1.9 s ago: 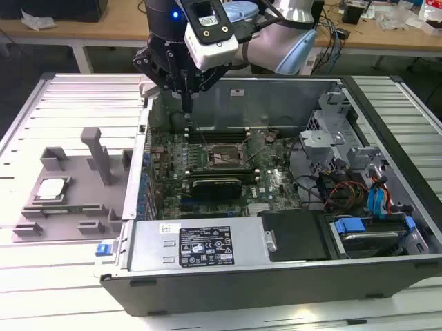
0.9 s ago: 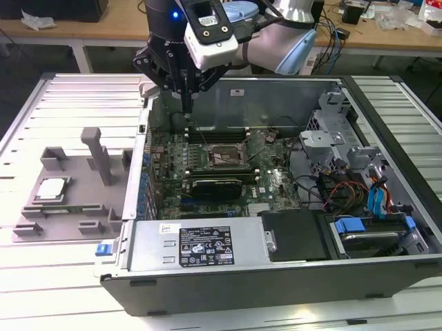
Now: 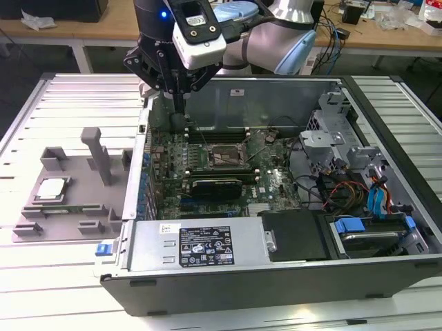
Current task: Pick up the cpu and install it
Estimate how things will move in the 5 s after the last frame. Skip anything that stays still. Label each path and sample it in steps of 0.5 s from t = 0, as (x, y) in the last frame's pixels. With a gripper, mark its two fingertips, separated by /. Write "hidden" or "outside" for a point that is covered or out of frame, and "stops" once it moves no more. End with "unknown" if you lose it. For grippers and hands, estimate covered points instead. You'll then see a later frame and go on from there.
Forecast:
gripper: (182, 113)/(181, 113) (178, 114)/(178, 114) (176, 114)/(176, 114) (175, 114)/(175, 114) (175, 114)/(175, 114) (175, 114)/(174, 114) (169, 114)/(169, 114) (164, 114)/(164, 114) (159, 114)/(158, 114) (154, 114)/(153, 114) (150, 114)/(150, 114)

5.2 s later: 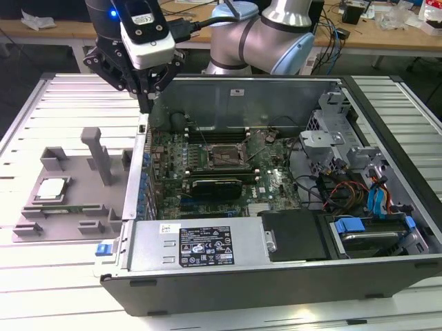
gripper: (149, 114)/(149, 114) (146, 114)/(146, 114) (141, 114)/(141, 114) (136, 114)/(136, 114) (130, 114)/(129, 114) (124, 114)/(123, 114) (117, 114)/(117, 114) (106, 115)/(106, 115) (89, 118)/(88, 118) (73, 124)/(72, 124) (60, 129)/(60, 129)

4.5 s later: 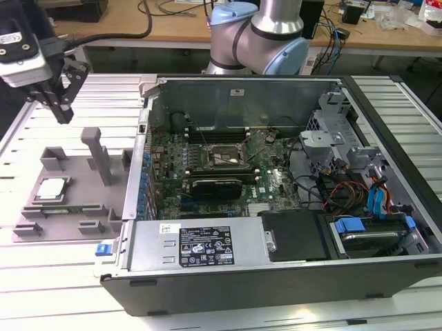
gripper: (73, 124)/(72, 124) (60, 129)/(60, 129) (56, 135)/(55, 135) (56, 141)/(56, 141) (50, 146)/(50, 146) (41, 148)/(41, 148) (41, 148)/(40, 148) (40, 148)/(40, 148) (40, 148)/(39, 148) (38, 149)/(38, 149) (39, 157)/(39, 157)

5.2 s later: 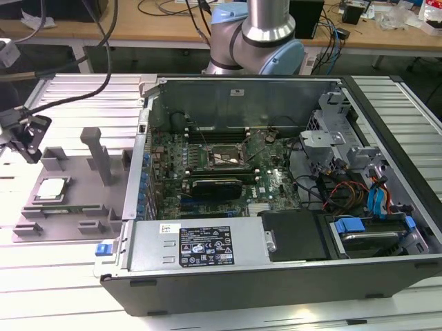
gripper: (40, 161)/(39, 161) (42, 171)/(41, 171) (44, 176)/(44, 176) (47, 180)/(47, 180) (48, 181)/(48, 181) (48, 181)/(48, 181) (56, 181)/(39, 181) (62, 181)/(32, 180) (66, 187)/(37, 186) stops

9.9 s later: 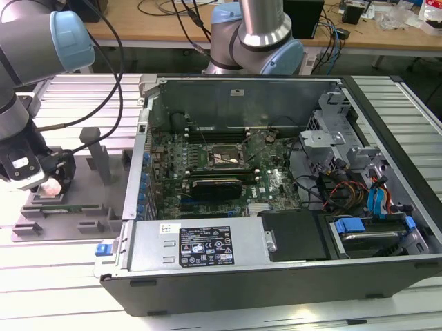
square silver CPU: (50, 188) (50, 188) (50, 188) (50, 187) (50, 186) (49, 185) (49, 185) (45, 178) (42, 174) (40, 171) (38, 169)
gripper: (70, 189)/(41, 191) (68, 190)/(44, 191) (67, 190)/(43, 191) (67, 190)/(43, 191) (67, 190)/(44, 191) (66, 189)/(43, 190) (66, 188)/(43, 190) (64, 186)/(41, 187) (58, 176)/(34, 177) (56, 173)/(31, 174) (56, 173)/(31, 174)

